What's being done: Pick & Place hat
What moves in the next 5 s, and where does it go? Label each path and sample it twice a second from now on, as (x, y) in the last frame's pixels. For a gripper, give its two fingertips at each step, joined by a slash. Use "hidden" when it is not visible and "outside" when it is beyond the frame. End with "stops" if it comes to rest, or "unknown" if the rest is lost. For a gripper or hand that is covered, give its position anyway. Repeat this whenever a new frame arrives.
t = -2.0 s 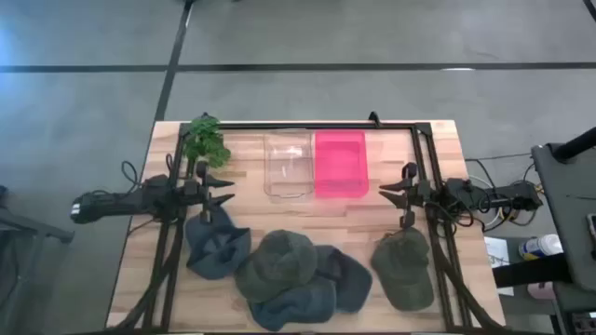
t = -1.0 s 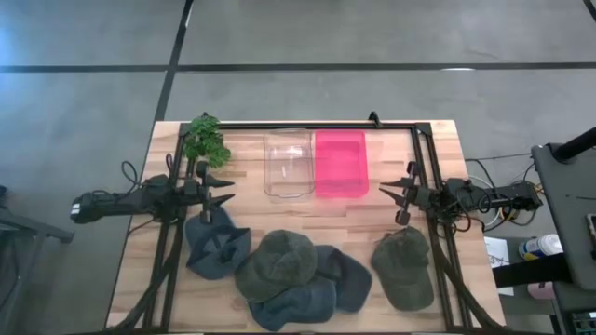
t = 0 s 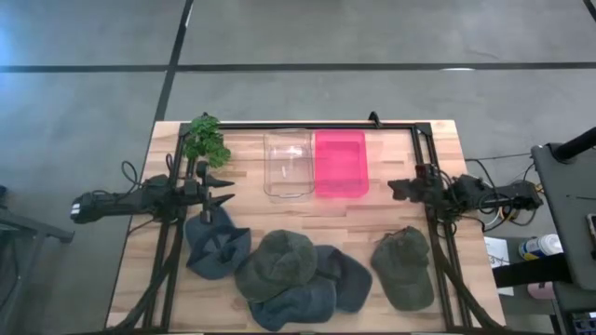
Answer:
dark green baseball cap: (403, 268) (403, 268) (403, 268) (403, 268) (403, 268) (405, 268) (407, 263) (406, 256) (406, 256) (404, 251) (395, 242)
robot's right gripper: (389, 184)/(387, 184) (386, 232)/(387, 230) (398, 244)/(398, 241) (419, 276)/(415, 265) (430, 318)/(422, 304) (416, 310)/(415, 296) (418, 304)/(420, 292) (408, 290)/(412, 278) (429, 313)/(430, 300) (423, 286)/(425, 275) (409, 270)/(410, 262)

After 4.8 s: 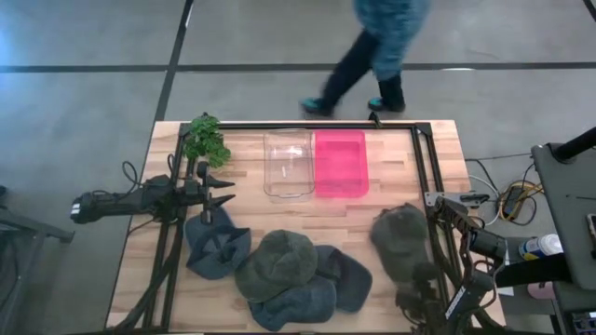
dark green baseball cap: (400, 244) (387, 239) (362, 243) (350, 221) (354, 195) (357, 185) (360, 186) (357, 186) (358, 180) stops
navy baseball cap: (335, 277) (335, 277) (331, 285) (329, 289) stops
robot's left gripper: (236, 186)/(236, 196) (236, 186)/(236, 196) (236, 186)/(236, 196) (236, 187)/(236, 196) (236, 186)/(236, 196) (236, 187)/(237, 197) (236, 189)/(236, 197) (236, 182)/(237, 189) (231, 170)/(228, 169) (236, 168)/(233, 170) (306, 183)/(306, 192)
robot's right gripper: (413, 277)/(414, 267) (404, 260)/(404, 259) (382, 273)/(382, 272) (376, 215)/(376, 215) (405, 180)/(405, 180) (396, 182)/(396, 182) (393, 182)/(393, 182) (392, 181)/(392, 181) (389, 182)/(389, 182) stops

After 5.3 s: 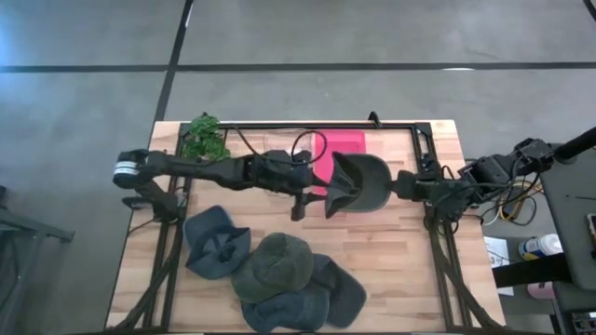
dark green baseball cap: (358, 182) (355, 179) (352, 176) (349, 157) (341, 160) stops
robot's left gripper: (330, 186)/(329, 196) (346, 189)/(345, 199) (335, 181)/(335, 191) (310, 164)/(313, 174) (293, 166)/(297, 176) (292, 171)/(295, 180) (293, 173)/(297, 182) (291, 218)/(290, 227) (281, 237)/(277, 246) (292, 241)/(287, 249) (294, 243)/(289, 250)
robot's right gripper: (384, 184)/(384, 184) (374, 188)/(375, 188) (376, 178)/(376, 178) (372, 166)/(372, 166) (355, 163)/(355, 163) (346, 166)/(346, 166) (349, 182)/(350, 170) (356, 223)/(362, 211) (350, 236)/(355, 226) stops

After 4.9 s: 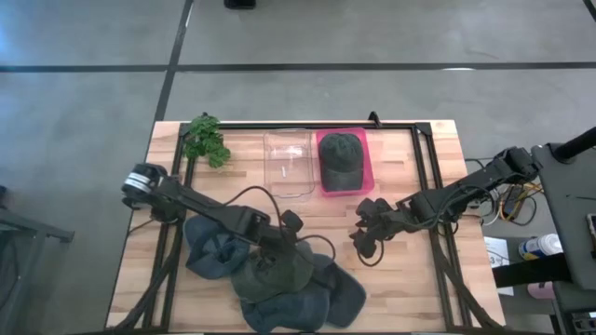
dark green baseball cap: (273, 267) (286, 262) (304, 217) (306, 205) (336, 239) (337, 242) (337, 241) (336, 241) (330, 230) (333, 245) (335, 258)
robot's left gripper: (294, 244)/(288, 252) (301, 241)/(300, 242) (293, 196)/(293, 198) (312, 223)/(312, 224) (342, 233)/(342, 233) (345, 232)/(345, 233) (346, 229)/(346, 230) (345, 230)/(345, 231) (335, 228)/(334, 229) (322, 263)/(322, 264) (315, 275)/(314, 276)
robot's right gripper: (350, 237)/(356, 227) (352, 242)/(355, 231) (372, 253)/(375, 244) (374, 258)/(378, 250) (372, 268)/(375, 261) (372, 254)/(376, 247) (384, 272)/(388, 264) (398, 289)/(403, 282) (381, 273)/(386, 266) (388, 279)/(392, 272) (389, 281)/(390, 271)

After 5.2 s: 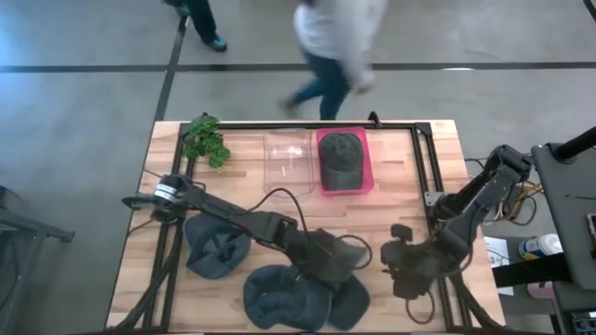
dark green baseball cap: (333, 259) (342, 253) (343, 258) (341, 265) (342, 270) (346, 266) (354, 231) (359, 177) (345, 154) (343, 157) (345, 162)
robot's left gripper: (324, 277)/(324, 278) (338, 251)/(337, 252) (339, 259)/(338, 260) (337, 268)/(337, 269) (340, 271)/(338, 273) (329, 260)/(327, 263) (310, 226)/(310, 229) (297, 220)/(297, 223) (297, 202)/(297, 205) (298, 188)/(299, 191) (300, 180)/(301, 182)
robot's right gripper: (383, 270)/(383, 259) (383, 243)/(383, 231) (359, 264)/(357, 247) (351, 273)/(349, 253) (346, 274)/(346, 265) (347, 267)/(347, 267) (357, 237)/(357, 237) (357, 180)/(357, 180) (347, 152)/(347, 152) (344, 162)/(344, 162) (343, 161)/(343, 161)

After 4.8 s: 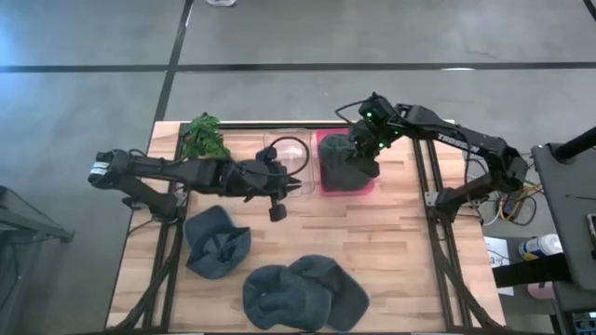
robot's left gripper: (300, 181)/(301, 183) (300, 176)/(300, 179) (308, 154)/(309, 156) (316, 133)/(316, 135) (316, 126)/(316, 128) (316, 130)/(317, 132) (313, 132)/(313, 134) (330, 147)/(330, 149) (323, 147)/(323, 149) (308, 202)/(308, 204) (270, 236)/(270, 238)
robot's right gripper: (346, 163)/(346, 163) (343, 150)/(343, 150) (340, 144)/(343, 136) (364, 151)/(373, 143) (367, 153)/(374, 147) (356, 151)/(360, 147) (366, 148)/(372, 142) (374, 147)/(381, 140) (376, 169)/(382, 161) (376, 224)/(378, 216) (358, 247)/(361, 239)

